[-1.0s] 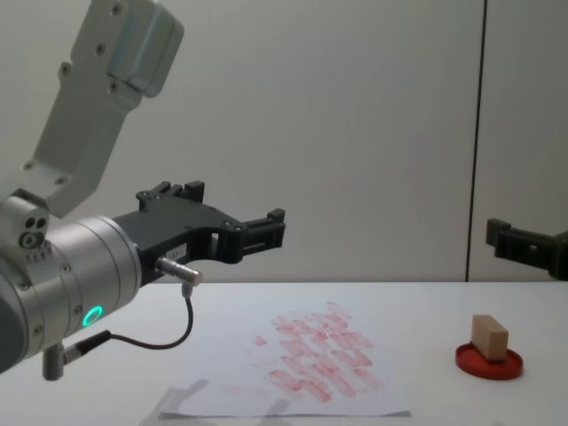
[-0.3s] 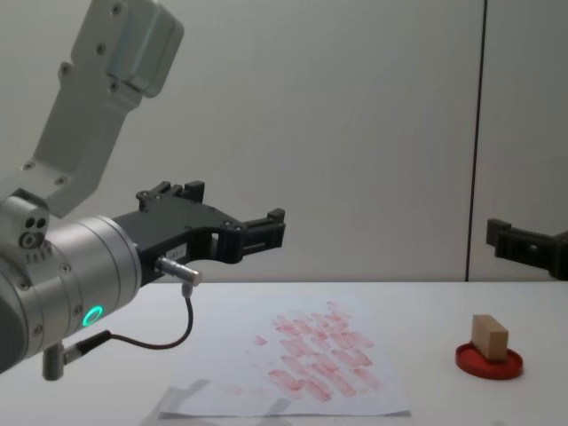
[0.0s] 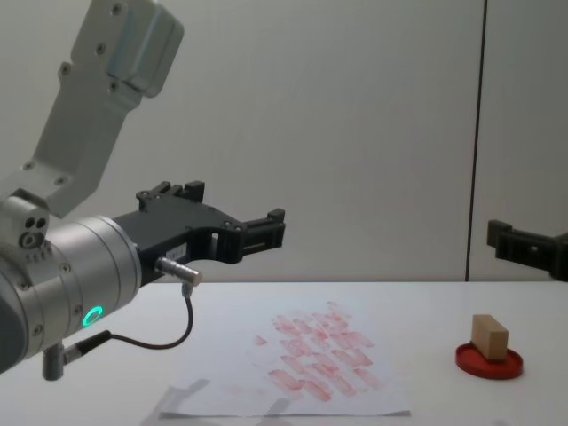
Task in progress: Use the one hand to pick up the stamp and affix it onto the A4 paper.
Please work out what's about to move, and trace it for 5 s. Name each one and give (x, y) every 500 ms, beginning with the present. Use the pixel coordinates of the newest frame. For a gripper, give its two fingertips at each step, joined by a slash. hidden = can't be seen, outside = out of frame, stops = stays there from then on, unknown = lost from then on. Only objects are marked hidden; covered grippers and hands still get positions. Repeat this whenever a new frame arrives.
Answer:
wooden block stamp: (490, 338) (490, 338) (490, 338) (490, 338) (490, 338) (490, 338) (494, 337) (488, 291) (445, 273) (398, 298) (396, 318)
right gripper: (493, 233)/(566, 238) (508, 258)/(566, 261) (508, 285)/(566, 286) (493, 302)/(557, 302) (484, 314)/(529, 313) (476, 326)/(501, 325) (480, 324)/(501, 324) (475, 280)/(496, 280) (433, 261)/(454, 261) (384, 283)/(405, 283) (378, 302)/(400, 301)

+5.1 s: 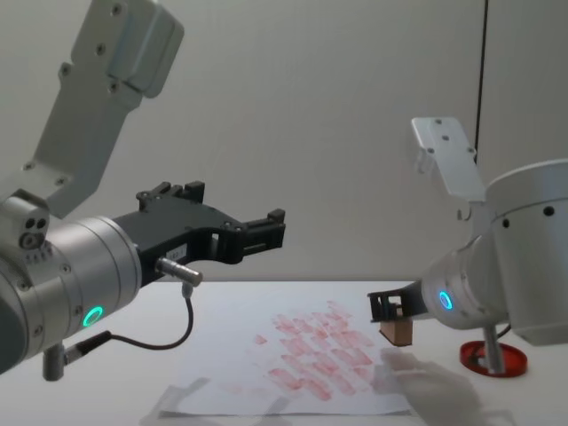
wooden block stamp: (396, 322) (375, 313) (369, 323) (365, 334) (363, 338) (360, 341) (359, 328) (380, 244) (456, 219) (509, 275) (526, 313)
right gripper: (376, 306)/(399, 304) (360, 297)/(382, 296) (353, 307)/(375, 306) (349, 318)/(371, 316) (345, 322)/(368, 320) (342, 325)/(365, 323) (342, 311)/(365, 310) (361, 234)/(385, 231) (438, 211)/(462, 209) (492, 266)/(517, 264) (510, 305)/(534, 302)

